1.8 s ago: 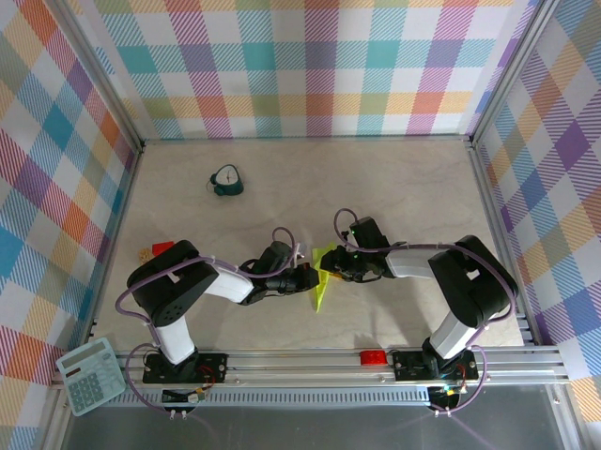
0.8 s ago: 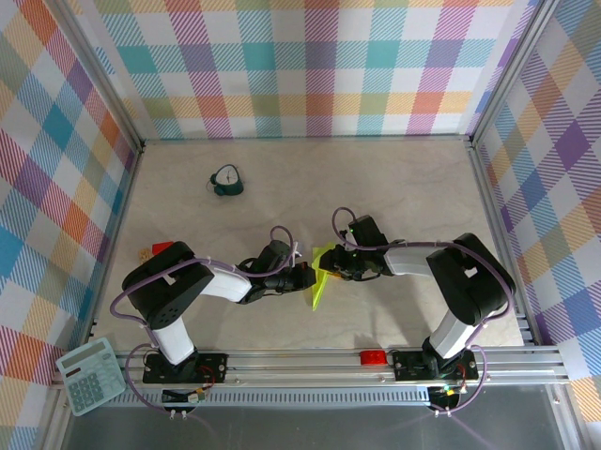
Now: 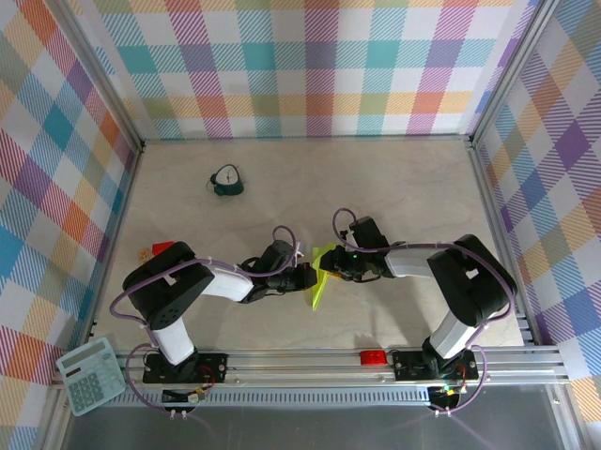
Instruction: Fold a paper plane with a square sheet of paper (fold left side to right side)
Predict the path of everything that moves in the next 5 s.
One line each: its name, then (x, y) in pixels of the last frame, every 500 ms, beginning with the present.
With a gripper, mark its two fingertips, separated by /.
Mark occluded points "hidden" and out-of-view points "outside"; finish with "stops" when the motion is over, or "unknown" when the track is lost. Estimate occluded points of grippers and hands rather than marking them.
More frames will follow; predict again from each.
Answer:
robot's left gripper: (317, 278)/(317, 278) (317, 279)/(317, 279) (317, 279)/(317, 279) (317, 279)/(318, 279) (317, 279)/(318, 279) (318, 279)/(318, 279) (318, 278)/(318, 278) (309, 273)/(310, 273) (322, 279)/(322, 279) (325, 288)/(325, 288) (326, 293)/(326, 293)

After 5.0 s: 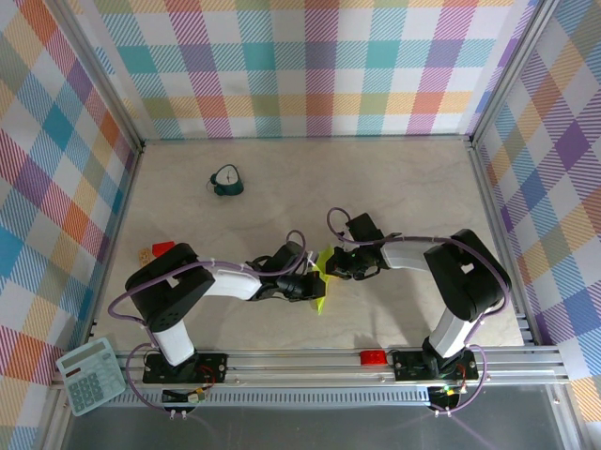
lime green folded paper: (323, 273) (319, 279) (316, 283) (316, 284) (316, 285) (314, 284) (313, 283) (312, 278) stops
robot's left gripper: (326, 293)/(326, 293) (327, 297)/(327, 297) (317, 304)/(318, 304) (317, 304)/(317, 304) (316, 304)/(316, 304) (313, 304)/(313, 304) (310, 303)/(311, 303) (309, 296)/(310, 296) (310, 296)/(310, 296) (313, 290)/(313, 290) (312, 303)/(312, 303)
robot's right gripper: (327, 274)/(327, 274) (326, 266)/(326, 266) (319, 280)/(319, 280) (318, 285)/(318, 285) (323, 275)/(323, 275) (332, 256)/(332, 256) (333, 247)/(333, 247) (316, 281)/(316, 282) stops

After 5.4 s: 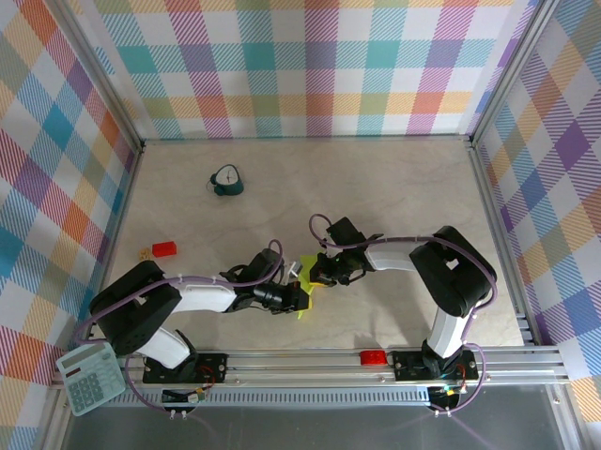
robot's left gripper: (311, 306)/(311, 306) (307, 310)/(307, 310) (307, 312)/(307, 312) (306, 319)/(306, 319) (303, 320)/(303, 320) (311, 301)/(311, 301) (314, 300)/(314, 300) (313, 303)/(313, 303) (311, 310)/(311, 310) (308, 315)/(308, 315) (307, 319)/(307, 319)

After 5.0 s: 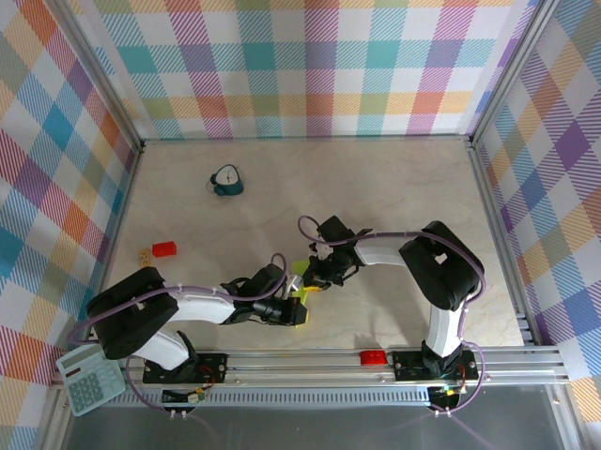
robot's left gripper: (307, 319)/(307, 319) (303, 324)/(303, 324) (301, 327)/(301, 327) (301, 306)/(302, 306) (299, 316)/(299, 316) stops
robot's right gripper: (308, 289)/(308, 289) (307, 289)/(307, 289) (307, 289)/(307, 289) (306, 289)/(307, 289) (306, 288)/(306, 288) (308, 282)/(308, 282) (300, 297)/(301, 297) (300, 301)/(300, 301) (303, 293)/(303, 293) (310, 280)/(310, 280) (316, 261)/(317, 261)

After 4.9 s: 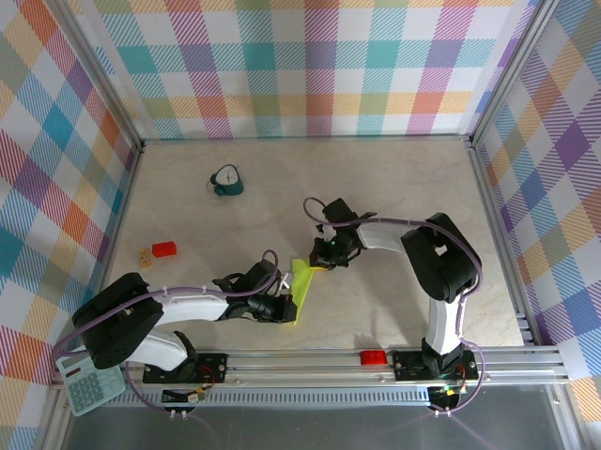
lime green folded paper: (300, 284) (301, 283) (303, 278) (306, 268) (305, 267) (305, 267) (305, 267) (305, 267) (306, 268) (306, 268) (316, 261)
robot's left gripper: (295, 317)/(296, 317) (295, 317)/(295, 317) (302, 308)/(302, 308) (315, 285)/(320, 285) (289, 252)/(309, 257) (259, 236)/(286, 252) (254, 252)/(274, 283) (247, 239)/(269, 269) stops
robot's right gripper: (314, 267)/(314, 267) (322, 252)/(322, 252) (342, 252)/(343, 253) (358, 270)/(364, 272) (357, 267)/(377, 271) (353, 264)/(383, 271) (340, 269)/(370, 274) (302, 261)/(332, 260) (293, 267)/(316, 264) (310, 268)/(314, 267) (327, 256)/(328, 256)

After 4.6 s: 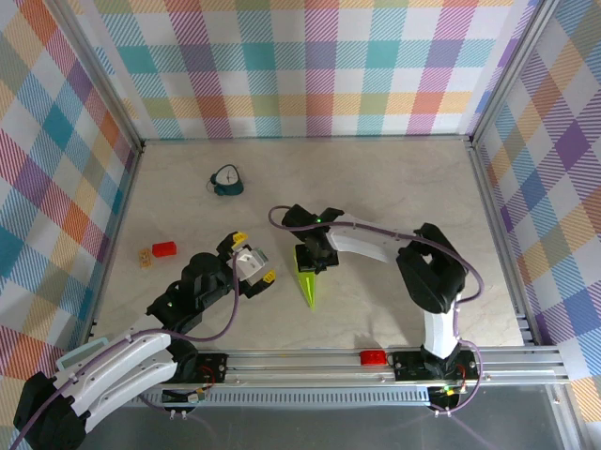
lime green folded paper: (306, 268) (319, 259) (315, 263) stops
robot's right gripper: (314, 267)/(315, 267) (331, 255)/(331, 255) (321, 265)/(321, 265) (320, 266)/(322, 267) (320, 268)/(327, 269) (321, 263)/(334, 265) (330, 255)/(355, 258) (344, 258)/(371, 267) (326, 261)/(347, 266) (311, 273)/(326, 273) (313, 277)/(324, 277)

